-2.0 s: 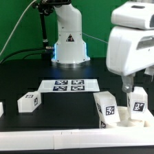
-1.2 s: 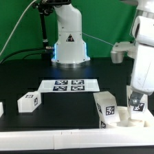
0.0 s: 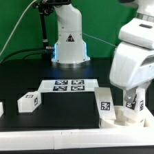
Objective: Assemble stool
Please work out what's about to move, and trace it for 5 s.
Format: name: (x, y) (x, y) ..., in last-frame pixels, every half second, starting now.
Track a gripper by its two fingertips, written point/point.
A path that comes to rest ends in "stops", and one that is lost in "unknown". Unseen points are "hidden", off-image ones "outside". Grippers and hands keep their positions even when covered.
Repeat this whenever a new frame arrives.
white stool leg with tags: (134, 105) (133, 105) (133, 106) (130, 107) (125, 109) (128, 109) (130, 109) (133, 108) (135, 108) stops
white stool leg with tags: (105, 104) (104, 104) (103, 103) (102, 102) (102, 100) (102, 101) (104, 102) (103, 104) (103, 105) stops
gripper: (131, 101)/(138, 97) (126, 100)/(140, 100) (126, 99)/(143, 102) (119, 103)/(135, 107) (119, 102)/(131, 108) (128, 102)/(131, 109) (135, 104)/(132, 110) (144, 104)/(138, 109) (145, 102)/(140, 110) (139, 86)/outside (131, 86)/outside

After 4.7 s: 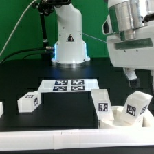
white stool leg with tags: (136, 108) (136, 108) (136, 108) (136, 108) (136, 108) (136, 108) (137, 109) (134, 109) (131, 109) (130, 110) (129, 109)
gripper: (136, 88)/outside (128, 87)/outside (122, 91)/outside (119, 95)/(150, 90) (123, 108)/(147, 101) (126, 111)/(148, 106) (129, 109)/(145, 108) (126, 108)/(141, 111) (125, 106)/(134, 112) (132, 106)/(129, 112) (133, 105)/(127, 113)

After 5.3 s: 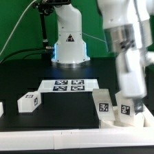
white stool leg with tags: (129, 109) (129, 109) (129, 109) (129, 109) (129, 109) (129, 109) (129, 109) (130, 109) (132, 109) stops
gripper: (140, 97)/(141, 108) (141, 88)/outside (131, 86)/outside (126, 89)/outside (125, 92)/(151, 86) (120, 108)/(139, 100) (122, 107)/(136, 104) (122, 107)/(137, 105) (127, 105)/(142, 107) (130, 104)/(142, 108) (134, 104)/(138, 109)

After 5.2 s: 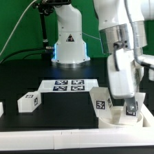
white stool leg with tags: (132, 109) (134, 110) (134, 110) (134, 110) (134, 110) (134, 110) (134, 110) (134, 110) (134, 110) (134, 111) (126, 113)
gripper: (136, 105)/(133, 110) (137, 105)/(131, 111) (140, 93)/(151, 99) (135, 94)/outside (131, 86)/outside (127, 92)/outside (130, 96)/(150, 91) (135, 111)/(148, 102) (128, 111)/(143, 103) (129, 109)/(141, 106) (114, 111)/(130, 111)

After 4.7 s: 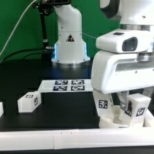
white stool leg with tags: (135, 111) (121, 114) (113, 113) (107, 110) (106, 109) stops
white stool leg with tags: (103, 103) (102, 100) (108, 97) (120, 97) (123, 98) stops
gripper: (128, 109)/(140, 107) (111, 111)/(127, 111) (106, 110)/(121, 112) (105, 104)/(110, 110) (104, 104)/(107, 110) (98, 88)/(104, 96) (92, 85)/(98, 92) (63, 88)/(76, 94) (44, 91)/(65, 95) (19, 94)/(45, 94) (16, 95)/(43, 93)

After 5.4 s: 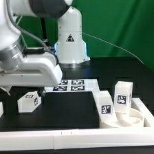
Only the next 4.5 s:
white stool leg with tags: (30, 102) (30, 102) (30, 102) (30, 102) (29, 102) (28, 101) (28, 101) (29, 98) (26, 88) (54, 64)
gripper: (14, 95)/(38, 96) (16, 96)/(39, 97) (15, 96)/(37, 98) (13, 100)/(35, 102) (14, 101)/(30, 103) (17, 101)/(27, 102) (17, 101)/(28, 102) (20, 94)/(31, 95) (16, 83)/(27, 85) (47, 54)/(59, 55)

